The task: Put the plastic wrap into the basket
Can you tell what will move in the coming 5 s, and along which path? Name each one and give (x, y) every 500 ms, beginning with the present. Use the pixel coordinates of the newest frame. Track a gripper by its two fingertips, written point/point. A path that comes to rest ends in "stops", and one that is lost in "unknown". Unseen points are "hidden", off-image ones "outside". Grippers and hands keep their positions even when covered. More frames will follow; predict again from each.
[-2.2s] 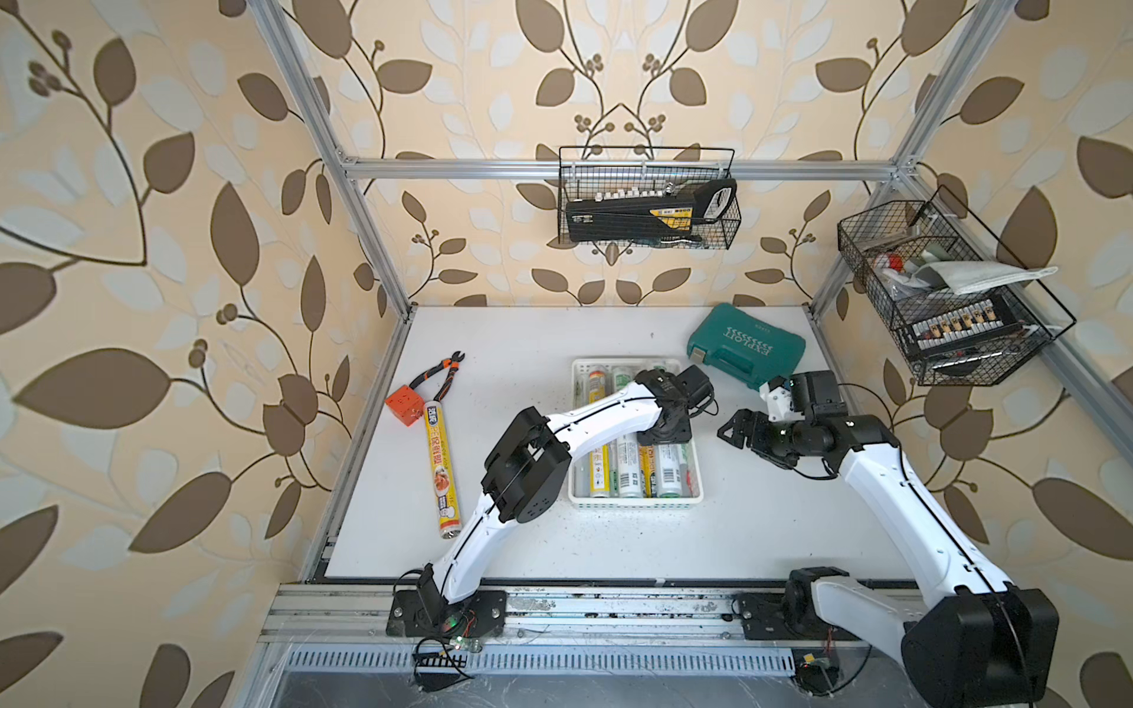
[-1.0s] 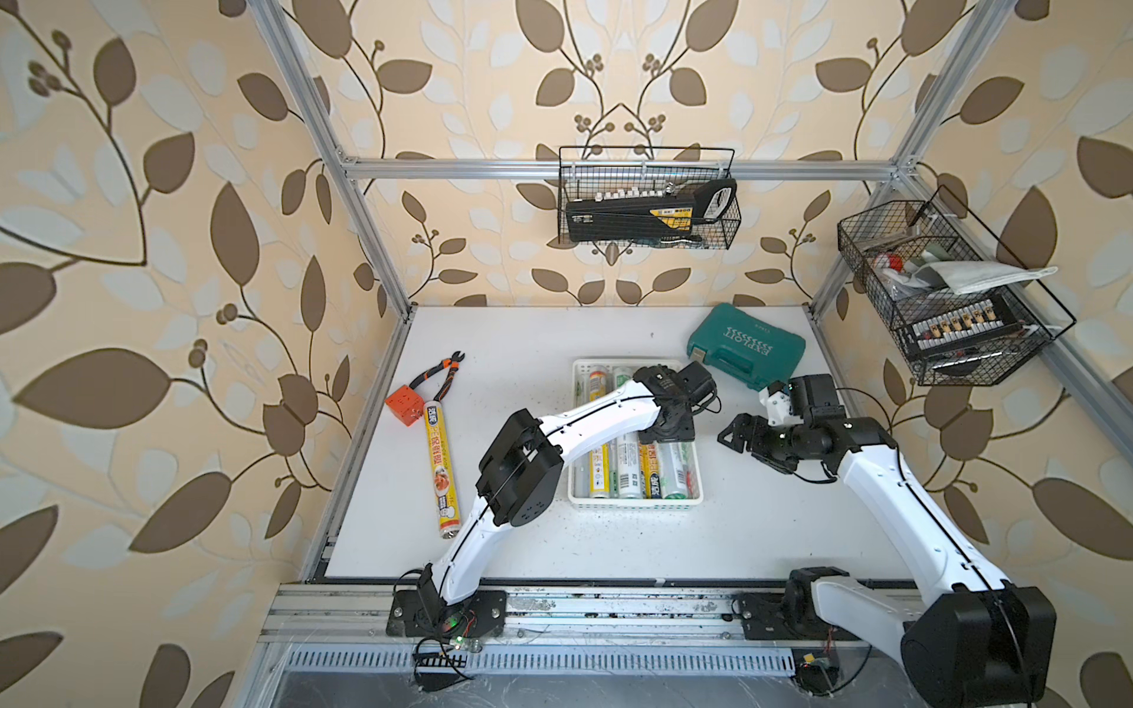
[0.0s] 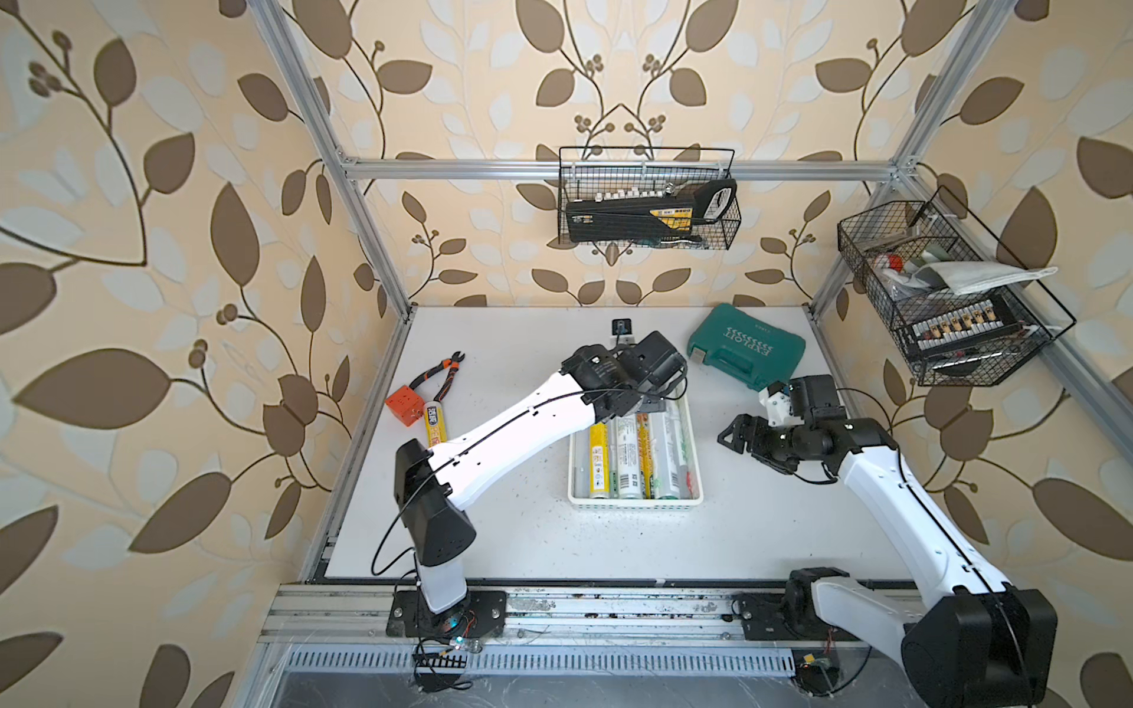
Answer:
yellow plastic wrap roll: (441, 467) (441, 467) (441, 467) (441, 467) (441, 467) (448, 466) (448, 464) (450, 458) (485, 442) (565, 423) (643, 411)
left gripper: (637, 405)/(667, 404) (505, 426)/(535, 421) (466, 446)/(497, 438) (427, 466)/(459, 455) (434, 469)/(462, 455) (437, 469)/(460, 458) (436, 466)/(457, 457) (441, 462)/(460, 451) (476, 446)/(496, 437) (555, 428)/(576, 423) (632, 416)/(653, 416)

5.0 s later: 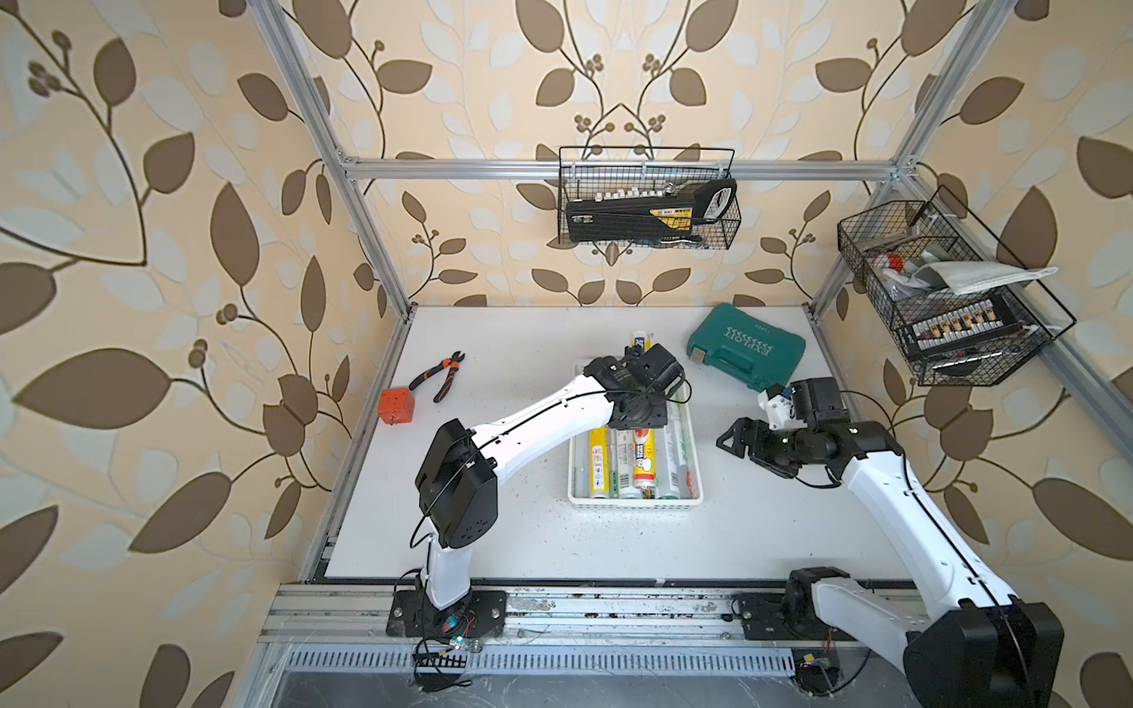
yellow plastic wrap roll: (643, 411) (647, 422) stops

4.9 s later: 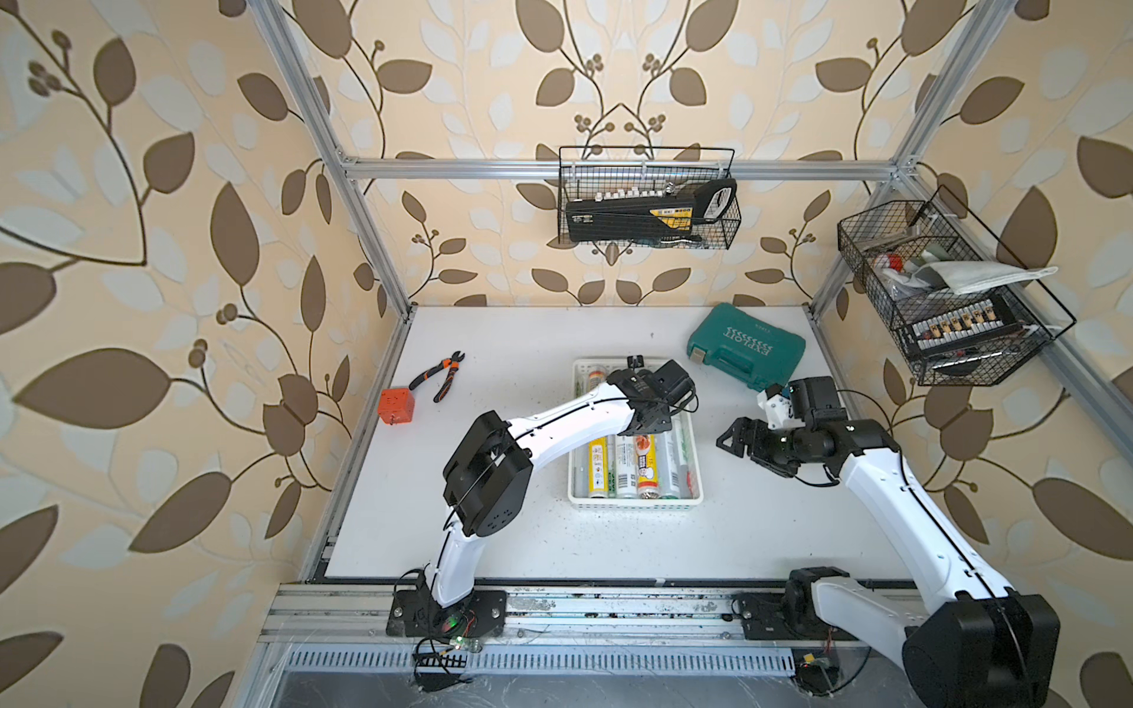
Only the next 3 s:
left gripper: (634, 425)/(657, 425) (627, 435)/(657, 435) (623, 434)/(655, 434) (529, 417)/(561, 419) (440, 410)/(472, 412) (398, 439)/(436, 429) (402, 437)/(459, 418)
right gripper: (717, 442)/(728, 430) (717, 444)/(728, 432) (717, 444)/(728, 432) (725, 435)/(730, 420) (732, 433)/(735, 412) (729, 439)/(735, 417) (729, 432)/(735, 407)

